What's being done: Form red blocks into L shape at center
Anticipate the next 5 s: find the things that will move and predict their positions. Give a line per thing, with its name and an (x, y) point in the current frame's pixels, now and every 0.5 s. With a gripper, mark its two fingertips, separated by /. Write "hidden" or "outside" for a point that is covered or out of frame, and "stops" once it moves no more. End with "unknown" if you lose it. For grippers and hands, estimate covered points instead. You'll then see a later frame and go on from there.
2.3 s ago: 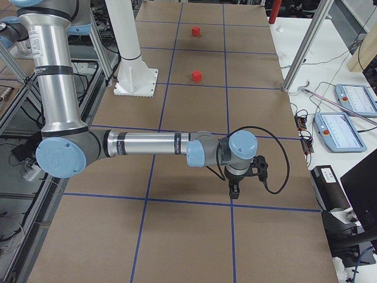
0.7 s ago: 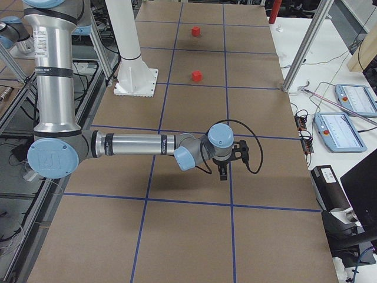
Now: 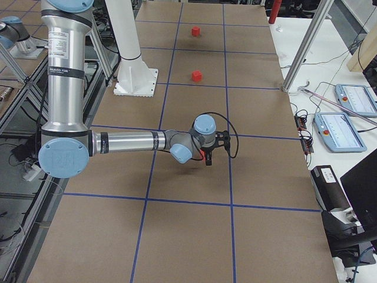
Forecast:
red block: (206, 153) (206, 153) (206, 153) (206, 153) (213, 130) (214, 110) (211, 96) (207, 81) (206, 82) hidden hidden
robot's left gripper: outside outside outside outside outside outside outside outside outside/(223, 1) (224, 10)/(225, 14) (215, 31)/(219, 35)
robot's right gripper: (208, 146)/(209, 163) (204, 144)/(206, 159) (202, 146)/(204, 158) (203, 146)/(205, 155) (214, 118)/(214, 126) (211, 90)/(210, 97) (209, 77)/(208, 83) (207, 76)/(206, 82) (206, 76)/(204, 85) (212, 73)/(210, 84) (222, 88)/(222, 101)

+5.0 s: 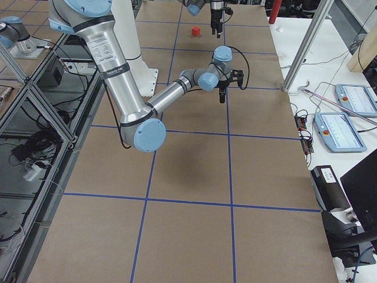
robot's left gripper: (215, 31)/(219, 35) (197, 56)/(201, 61) (190, 66)/(194, 72) (192, 69)/(196, 76) (193, 70)/(196, 77) (197, 69)/(199, 73) (204, 63)/(207, 67) (214, 69)/(215, 73) (217, 72)/(217, 77) (215, 76)/(215, 80) (213, 77)/(213, 82)
robot's right gripper: (222, 88)/(221, 101) (226, 97)/(226, 110) (227, 100)/(227, 112) (227, 100)/(227, 113) (227, 100)/(227, 113) (227, 100)/(227, 113) (226, 101)/(226, 114) (225, 102)/(225, 115) stops

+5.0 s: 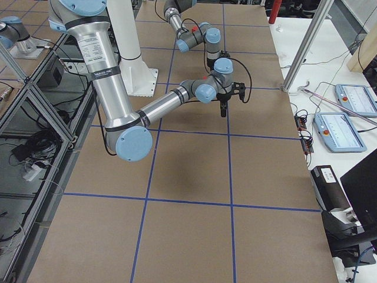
robot's left gripper: (213, 77)/(213, 82) (213, 77)/(213, 82) (213, 77)/(213, 82) (213, 76)/(213, 81) (213, 76)/(214, 81) (213, 76)/(213, 81) (214, 73)/(214, 81) (214, 59)/(214, 66) (210, 31)/(206, 38) (208, 17)/(201, 23) (204, 20)/(198, 25)

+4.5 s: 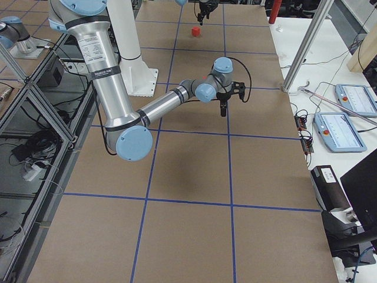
red block: (196, 31) (196, 31) (196, 31) (196, 31) (196, 31) (197, 33) (200, 36) (203, 43) (209, 51) (214, 59) (214, 63)
robot's left gripper: (208, 17)/(202, 23) (204, 19)/(199, 25) (202, 22)/(196, 27) (199, 26)/(193, 30) (199, 26)/(193, 31) (198, 28)/(194, 31) (201, 31)/(199, 34) (204, 36)/(207, 39) (207, 47)/(212, 51) (211, 55)/(218, 58) (211, 59)/(218, 61)

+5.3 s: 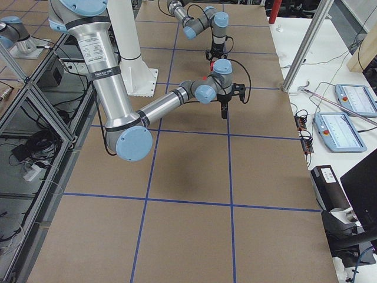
robot's left gripper: (212, 62)/(219, 64) (211, 68)/(218, 69) (212, 69)/(220, 69) (212, 71)/(219, 71) (213, 73)/(220, 72) (213, 73)/(220, 73) (212, 74)/(219, 73) (211, 74)/(219, 74) (211, 74)/(218, 74) (211, 74)/(218, 74) (208, 75)/(219, 74)

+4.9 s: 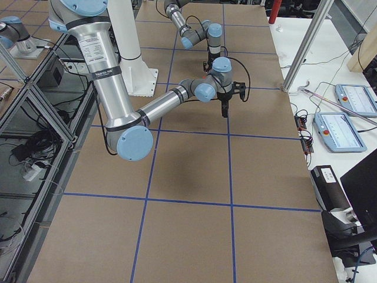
robot's left gripper: (209, 75)/(218, 75) (207, 74)/(220, 74) (202, 63)/(214, 64) (194, 46)/(204, 49) (196, 28)/(202, 32) (204, 7)/(207, 11) outside outside outside stops
robot's right gripper: (226, 104)/(226, 117) (227, 103)/(226, 116) (227, 103)/(226, 116) (227, 104)/(226, 117) (231, 114)/(230, 130) (233, 136)/(235, 153) (230, 151)/(234, 170) (229, 155)/(233, 175) (227, 153)/(230, 173) (225, 152)/(228, 172) (224, 152)/(228, 171)

